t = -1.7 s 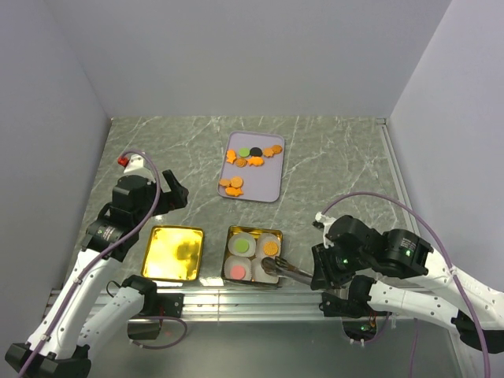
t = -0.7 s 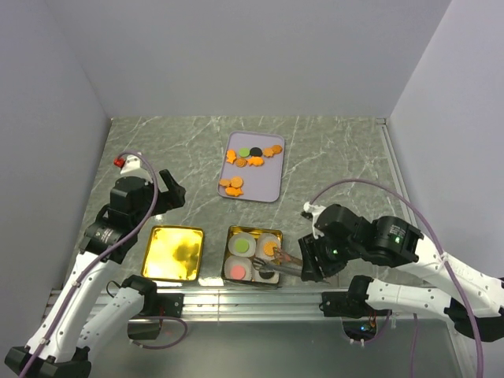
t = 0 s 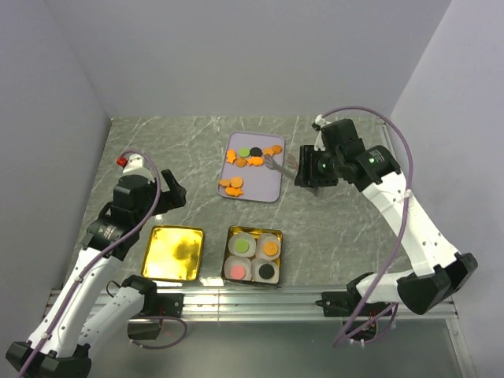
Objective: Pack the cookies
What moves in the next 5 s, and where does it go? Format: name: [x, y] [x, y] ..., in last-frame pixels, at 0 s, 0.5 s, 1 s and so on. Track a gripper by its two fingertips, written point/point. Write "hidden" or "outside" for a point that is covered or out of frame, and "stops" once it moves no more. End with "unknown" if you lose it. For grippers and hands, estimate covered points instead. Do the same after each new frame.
metal tongs: [294, 174] [306, 180] [318, 186] [322, 189] stops
snowman tin lid with gold inside: [173, 254] [173, 254] [173, 254] [173, 254] [173, 254] [173, 254] [173, 254] [173, 253] [173, 244] [164, 205] [184, 157]
robot's left gripper: [157, 197]/[184, 189] [161, 198]/[188, 191] [163, 199]/[190, 192] [165, 202]/[192, 195] [164, 205]/[191, 197] [166, 221]/[190, 204] [170, 236]/[185, 218] [171, 237]/[184, 222] [180, 226]/[182, 224] [173, 189]/[173, 189] [189, 149]/[189, 149]
robot's right gripper: [296, 183]/[311, 182] [314, 172]/[328, 175] [314, 191]/[327, 193] [311, 202]/[330, 205] [313, 186]/[338, 189] [293, 184]/[319, 187] [290, 198]/[316, 200] [292, 220]/[316, 221] [292, 226]/[317, 222] [287, 212]/[312, 209] [266, 181]/[274, 183]

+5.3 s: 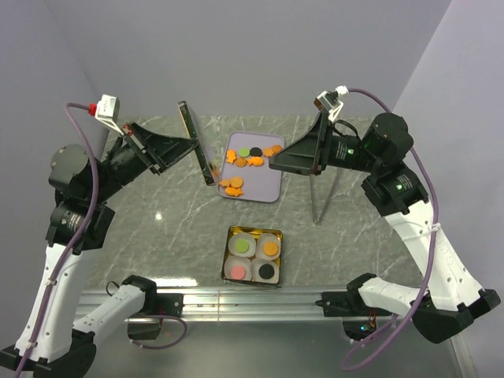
black round cookie: [266, 271] [266, 271] [266, 271] [266, 271] [266, 271] [266, 271] [266, 271] [266, 271] [266, 271] [261, 262] [251, 247]
snowman tin lid with gold inside: [198, 143] [200, 136] [198, 137] [202, 131] [222, 131] [241, 130] [266, 128] [305, 136] [319, 148] [310, 156] [293, 165]
gold cookie tin with paper cups: [253, 257] [253, 257] [253, 257] [253, 257] [253, 257] [253, 257] [253, 257] [253, 257] [253, 257] [247, 250] [236, 237]
robot's left gripper: [197, 140]/[197, 140] [187, 133]/[187, 133] [180, 138]/[180, 138] [176, 135]/[176, 135] [182, 140]/[182, 140] [200, 145]/[198, 143] [208, 173]/[214, 167] [213, 226]/[223, 223] [221, 245]/[228, 245] [222, 240]/[223, 240] [203, 231]/[203, 231]
robot's right gripper: [270, 158]/[269, 163] [255, 136]/[253, 147] [239, 133]/[232, 145] [235, 133]/[226, 141] [242, 139]/[240, 140] [250, 144]/[249, 145] [270, 133]/[270, 134] [310, 137]/[311, 139] [318, 156]/[320, 157] [319, 158]/[320, 159] [305, 161]/[306, 162]

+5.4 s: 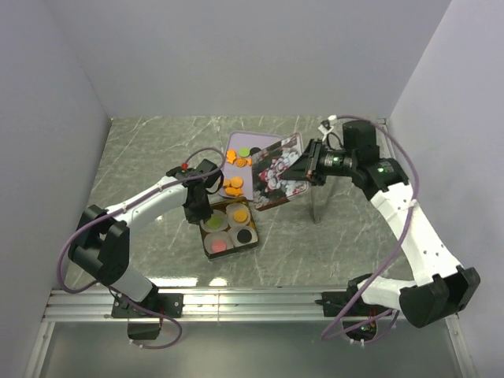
black round cookie: [244, 236] [244, 236] [244, 236] [246, 237] [250, 238] [256, 240] [265, 242] [274, 244] hidden hidden hidden
snowman tin lid with gold inside: [280, 172] [254, 191] [229, 208] [220, 216] [226, 219] [235, 217] [243, 219] [253, 222] [263, 225] stops
gold cookie tin with paper cups: [228, 228] [228, 228] [228, 228] [230, 228] [235, 228] [242, 228] [252, 230] [261, 231] [267, 231] stops
robot's left gripper: [198, 223]/[204, 222] [183, 206]/[197, 199] [189, 234]/[202, 227] [190, 233]/[202, 223] [195, 232]/[205, 224] [203, 226]/[215, 217] [215, 229]/[225, 221] [228, 227]/[236, 221] [235, 222]/[244, 217] [247, 218]/[256, 213] [254, 216]/[264, 211]
robot's right gripper: [281, 176]/[282, 177] [255, 195]/[256, 196] [224, 214]/[225, 215] [219, 216]/[220, 217] [225, 222]/[226, 223] [239, 216]/[240, 217] [243, 224]/[244, 225] [251, 218]/[258, 224] [272, 224]/[284, 230] [288, 228]/[303, 234] [289, 227]/[305, 231]

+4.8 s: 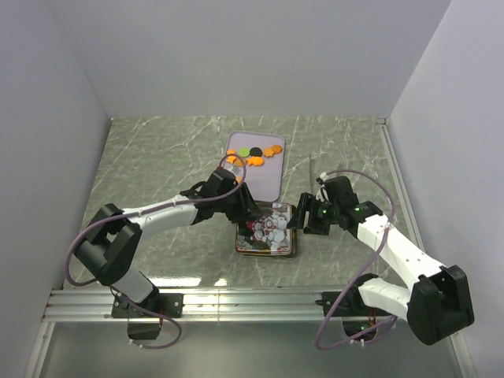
snowman tin lid with gold inside: [265, 228] [265, 228] [265, 228] [265, 228] [264, 227] [261, 226] [265, 227] [270, 228] [274, 229] stops
robot's left gripper: [253, 218]/[262, 214] [240, 198]/[255, 191] [219, 235]/[236, 228] [230, 225]/[245, 220] [237, 224]/[252, 219] [236, 218]/[256, 213] [241, 222]/[261, 217] [244, 221]/[265, 216] [248, 223]/[270, 218] [247, 221]/[270, 215] [236, 217]/[260, 212]
robot's right gripper: [288, 226]/[303, 231] [291, 221]/[308, 225] [295, 212]/[313, 224] [297, 210]/[309, 229] [287, 209]/[296, 229] [279, 205]/[288, 225] [285, 203]/[299, 220] [290, 198]/[300, 206] [290, 240]/[290, 240] [292, 235]/[292, 235] [299, 217]/[299, 217]

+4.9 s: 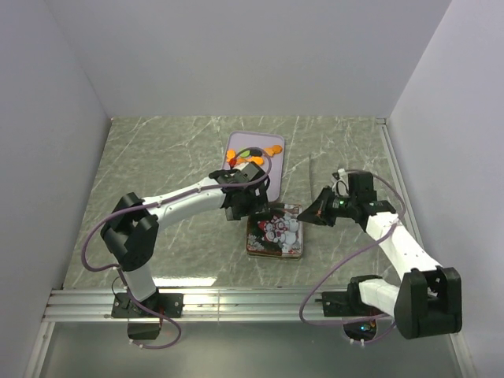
robot's left gripper: [240, 218]/[264, 213] [212, 192]/[238, 185] [175, 177]/[202, 170] [150, 201]/[178, 193] [147, 210]/[173, 203] [137, 193]/[161, 186] [145, 184]/[170, 180] stops
robot's right gripper: [298, 217]/[298, 217] [303, 200]/[303, 200] [297, 180]/[310, 181] [303, 183]/[325, 181] [298, 181]/[320, 180] [291, 183]/[314, 179] [314, 184]/[341, 184] [329, 179]/[354, 182] stops

